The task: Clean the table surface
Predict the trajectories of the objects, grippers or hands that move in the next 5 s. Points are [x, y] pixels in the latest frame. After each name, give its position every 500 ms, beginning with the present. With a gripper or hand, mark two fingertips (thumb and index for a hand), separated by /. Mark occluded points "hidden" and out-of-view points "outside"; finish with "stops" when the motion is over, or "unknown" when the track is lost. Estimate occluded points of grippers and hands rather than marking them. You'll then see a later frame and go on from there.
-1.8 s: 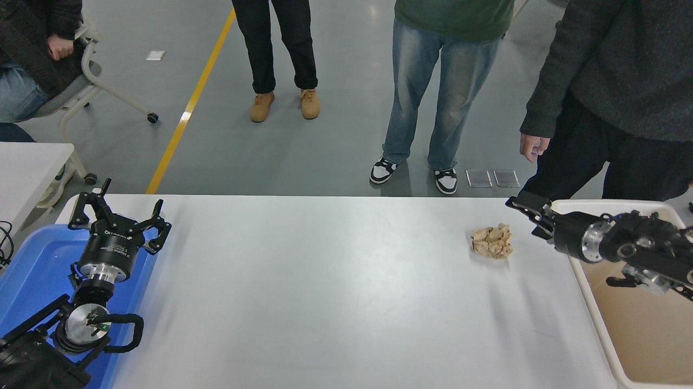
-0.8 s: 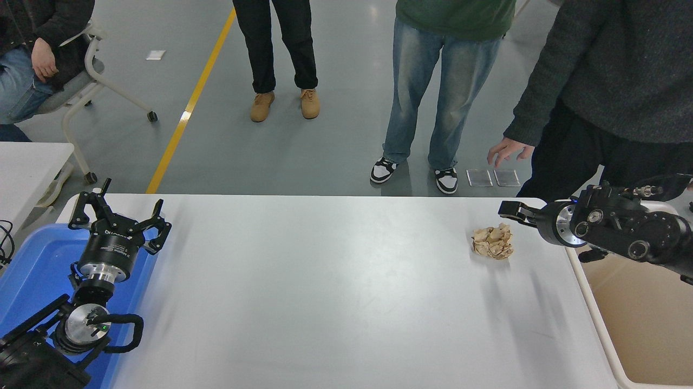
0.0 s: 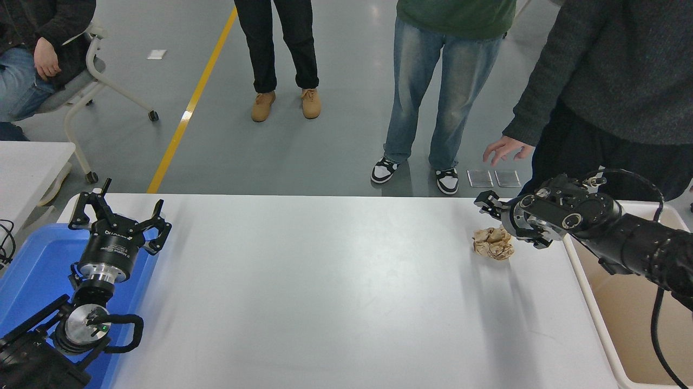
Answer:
crumpled brown paper ball: [492, 242] [492, 242] [492, 242] [492, 242] [492, 242] [492, 242] [491, 242] [490, 240] [486, 240] [480, 243] [473, 244]
human hand on the right: [515, 158]/[492, 166] [510, 155]/[485, 160] [504, 150]/[478, 155] [505, 150]/[478, 155] [512, 153]/[485, 159] [538, 157]/[523, 165] [545, 156]/[533, 165] [546, 156]/[535, 165] [553, 159]/[540, 169] stops
robot's right gripper: [481, 206]/[514, 231] [482, 209]/[515, 234] [475, 217]/[507, 243] [490, 218]/[522, 243] [496, 216]/[527, 242] [489, 218]/[521, 242] [486, 227]/[519, 249] [482, 229]/[513, 248] [475, 230]/[506, 249] [480, 241]/[480, 241] [473, 243]/[473, 243]

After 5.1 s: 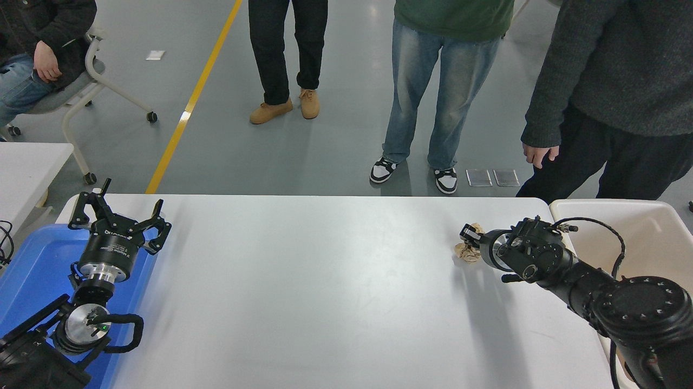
crumpled brown paper ball: [472, 244] [446, 243] [477, 205] [543, 165] [624, 143] [682, 145] hidden hidden [668, 275] [649, 271] [655, 262]
human hand on the left: [60, 72]/[50, 81] [62, 69]/[52, 78] outside [12, 82]/[8, 96] [18, 83]/[15, 100] [25, 81]/[25, 99] stops
human hand on the right: [552, 159]/[539, 168] [553, 157]/[542, 165] [562, 152]/[551, 160] [574, 152]/[564, 161] outside [610, 136]/[601, 142] [613, 136]/[606, 142] [610, 137]/[604, 143] [605, 137]/[597, 142] [603, 141]/[590, 147] [605, 145]/[590, 151]
robot's right gripper: [472, 243]/[472, 243] [445, 238]/[445, 238] [467, 208]/[467, 208] [530, 165]/[530, 165] [629, 127]/[629, 127] outside outside outside [667, 272]/[667, 272] [654, 265]/[654, 265] [659, 260]/[659, 260]

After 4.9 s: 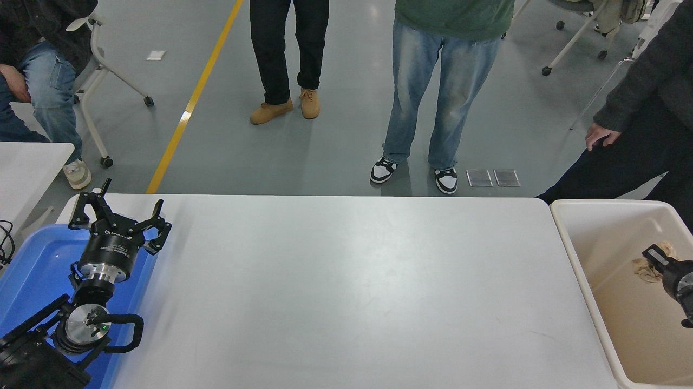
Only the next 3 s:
human hand on the right: [604, 145]/[590, 150] [606, 148]/[589, 154] [611, 160]/[601, 169] [636, 182]/[629, 192] [666, 203]/[659, 213] outside [627, 349]/[618, 357]
robot's right gripper: [659, 260]/[659, 260] [650, 247]/[687, 277] [655, 247]/outside [657, 244]/outside [667, 222]/[688, 260] [631, 160]/[620, 200] [587, 141]/[558, 177]

